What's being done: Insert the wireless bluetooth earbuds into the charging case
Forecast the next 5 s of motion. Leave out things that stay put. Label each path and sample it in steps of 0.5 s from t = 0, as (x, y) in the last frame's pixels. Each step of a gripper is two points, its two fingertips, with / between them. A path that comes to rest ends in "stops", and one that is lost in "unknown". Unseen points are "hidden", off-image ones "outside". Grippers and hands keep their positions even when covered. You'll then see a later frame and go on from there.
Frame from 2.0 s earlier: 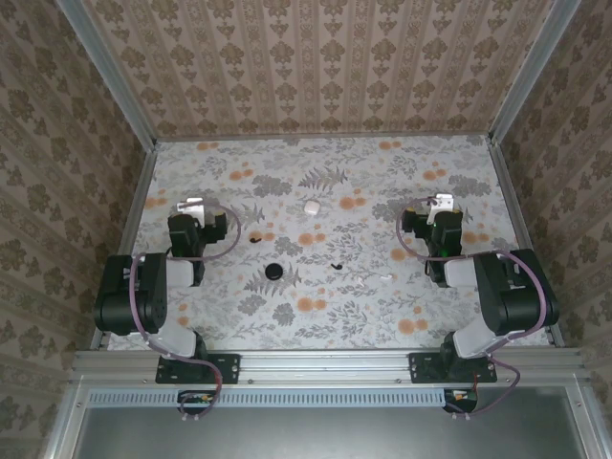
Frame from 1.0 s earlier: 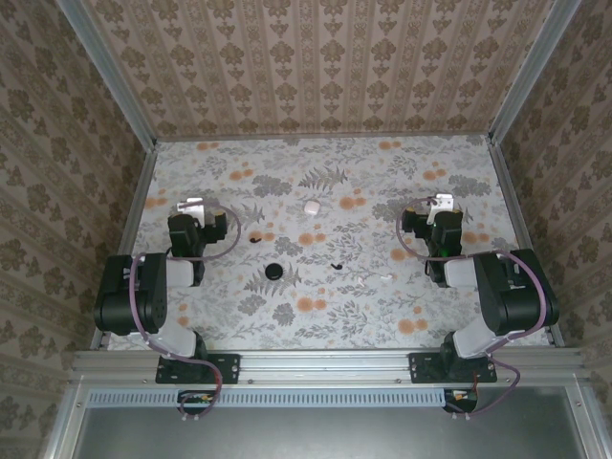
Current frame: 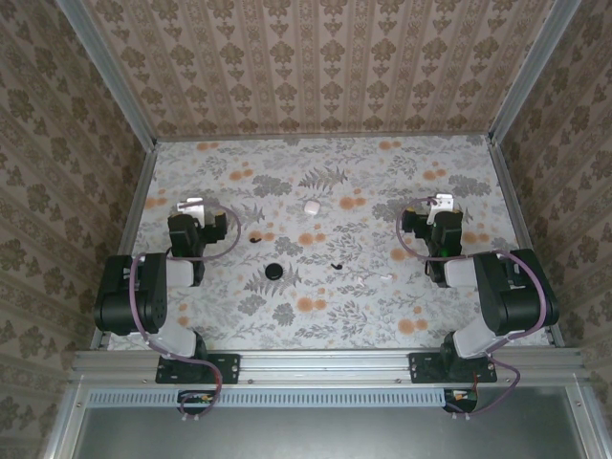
robot's left gripper: (184, 215)/(217, 214) (181, 213)/(215, 212) (166, 212)/(201, 204) (190, 251)/(218, 239) (194, 259)/(221, 246) (193, 258)/(219, 245) (194, 256)/(220, 244) (199, 255)/(223, 243) (218, 237)/(234, 230) (261, 232)/(272, 232) (279, 237)/(287, 237)
robot's right gripper: (412, 208)/(445, 210) (413, 206)/(447, 207) (376, 210)/(403, 207) (283, 267)/(300, 251) (259, 280)/(285, 270) (265, 277)/(291, 269) (266, 273)/(286, 268) (272, 274)/(286, 267) (280, 258)/(291, 247) (294, 262)/(302, 249) (292, 257)/(298, 243)

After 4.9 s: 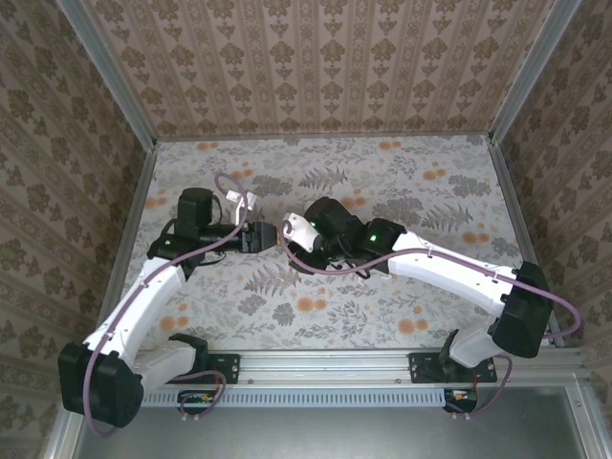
black round charging case: hidden hidden hidden (295, 235) (294, 216) (293, 209) (296, 209) (299, 210) (303, 212) (306, 216) (307, 218)
robot's left gripper: (277, 236)/(285, 236) (285, 241)/(293, 241) (292, 245)/(295, 245) (290, 236)/(291, 236) (288, 211)/(288, 212) (287, 205)/(287, 206) (287, 207)/(288, 207) (288, 212)/(291, 220) (290, 225)/(294, 234) (299, 220)/(302, 234) (304, 218)/(306, 229)
robot's right gripper: (293, 258)/(300, 244) (291, 257)/(297, 242) (292, 256)/(299, 242) (311, 226)/(325, 210) (307, 209)/(315, 205) (300, 203)/(303, 201) (297, 206)/(298, 205) (300, 212)/(301, 210) (309, 209)/(310, 207) (312, 214)/(313, 212) (312, 214)/(313, 212)

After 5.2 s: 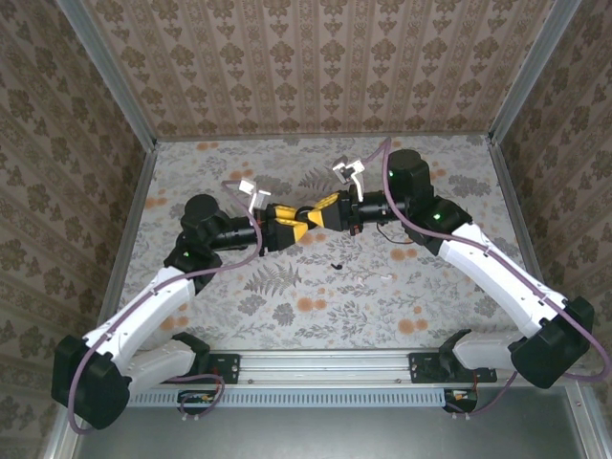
black round charging case: (307, 218) (301, 218) (295, 218) (290, 218) (271, 229) (263, 234) (261, 236) (261, 236) (262, 234) (263, 229) (266, 229)
robot's left gripper: (304, 218)/(306, 227) (307, 222)/(307, 223) (305, 228)/(305, 229) (288, 225)/(288, 227) (269, 236)/(270, 238) (260, 242)/(261, 244) (259, 242)/(260, 244) (259, 242)/(260, 244) (259, 242)/(260, 244) (261, 237)/(262, 239) (265, 236)/(266, 238)
robot's right gripper: (311, 215)/(312, 212) (311, 213)/(314, 208) (309, 206)/(315, 202) (316, 197)/(326, 194) (279, 203)/(292, 200) (249, 224)/(261, 218) (247, 240)/(256, 232) (248, 241)/(256, 234) (255, 240)/(257, 238) (298, 250)/(302, 249) (301, 269)/(305, 269)

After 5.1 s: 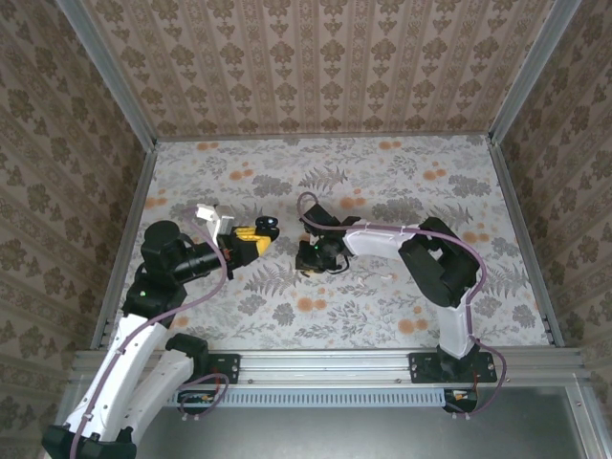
black round charging case: (267, 229) (266, 229) (253, 237) (246, 242) (247, 244) (248, 245) (256, 240) (269, 230) (279, 220) (285, 210) (287, 205)
black earbud: (304, 273) (303, 277) (303, 278) (301, 279) (298, 279) (298, 279) hidden hidden hidden (297, 204) (294, 203)
robot's left gripper: (265, 236)/(266, 238) (265, 236)/(266, 238) (252, 245)/(253, 246) (245, 249)/(246, 251) (245, 251)/(247, 252) (246, 252)/(248, 254) (251, 252)/(252, 254) (259, 237)/(260, 239) (283, 225)/(284, 227) (288, 216)/(290, 218) (288, 212)/(290, 214)
robot's right gripper: (300, 269)/(304, 270) (309, 264)/(320, 266) (293, 270)/(301, 268) (300, 276)/(309, 272) (297, 275)/(307, 271) (299, 276)/(306, 273) (311, 268)/(315, 267) (318, 231)/(322, 232) (317, 205)/(321, 206) (305, 198)/(308, 199) (297, 197)/(301, 199)

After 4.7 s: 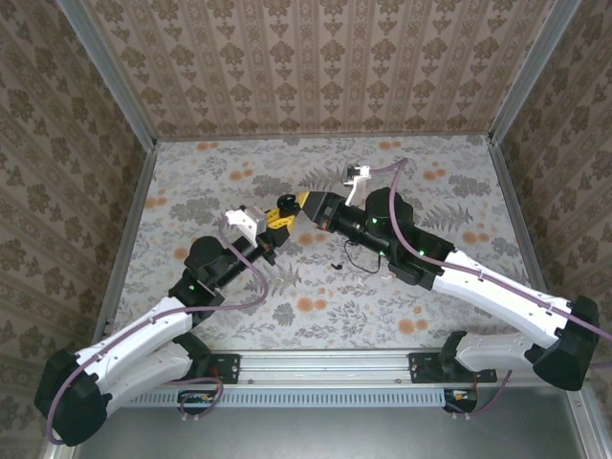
black round charging case: (288, 207) (286, 205) (286, 204) (288, 205) (288, 205) (288, 205) (286, 204) (287, 204) (289, 205) (303, 211) (306, 211)
black earbud: (297, 204) (293, 203) (292, 203) (291, 203) (290, 206) (289, 207) (288, 209) (290, 209) (292, 208) (305, 216) (307, 216)
robot's left gripper: (288, 214)/(290, 215) (287, 211)/(289, 213) (287, 211)/(289, 212) (289, 211)/(291, 213) (288, 211)/(290, 213) (288, 211)/(290, 213) (287, 210)/(289, 212) (287, 209)/(289, 211) (288, 212)/(290, 213) (302, 220)/(304, 222) (305, 219)/(306, 221)
robot's right gripper: (301, 197)/(304, 198) (297, 196)/(299, 197) (297, 196)/(300, 197) (296, 195)/(299, 197) (294, 198)/(297, 200) (293, 200)/(297, 201) (292, 202)/(298, 205) (294, 206)/(307, 211) (326, 182)/(337, 184) (321, 203)/(327, 203) (314, 211)/(319, 211)

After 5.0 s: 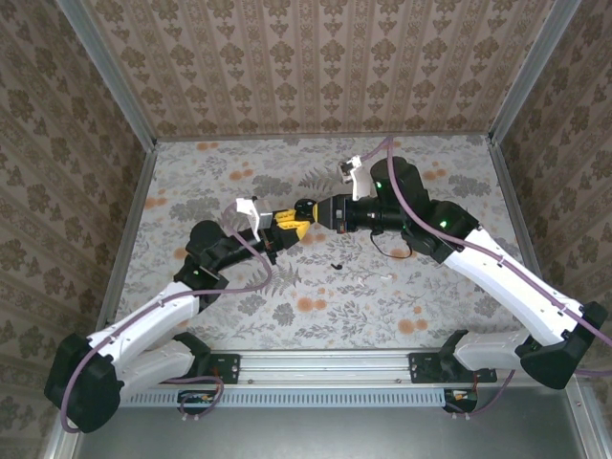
black round charging case: (306, 211) (307, 211) (307, 210) (307, 209) (309, 210) (310, 211) (297, 209) (285, 225) (286, 228) stops
black earbud: (307, 216) (308, 215) (307, 215) (306, 214) hidden (311, 216) (299, 214) (287, 229) (287, 232) stops
robot's left gripper: (305, 219)/(306, 221) (307, 218)/(308, 220) (307, 217)/(308, 219) (307, 216)/(308, 218) (308, 217)/(309, 219) (309, 219)/(310, 221) (296, 217)/(297, 219) (284, 232)/(285, 234) (283, 236)/(285, 238) stops
robot's right gripper: (314, 211)/(319, 211) (312, 218)/(316, 217) (308, 220)/(312, 219) (305, 219)/(309, 218) (304, 218)/(310, 218) (317, 216)/(322, 215) (341, 209)/(348, 209) (338, 250)/(344, 252) (327, 246)/(327, 246) (330, 262)/(330, 262) (333, 275)/(333, 275)

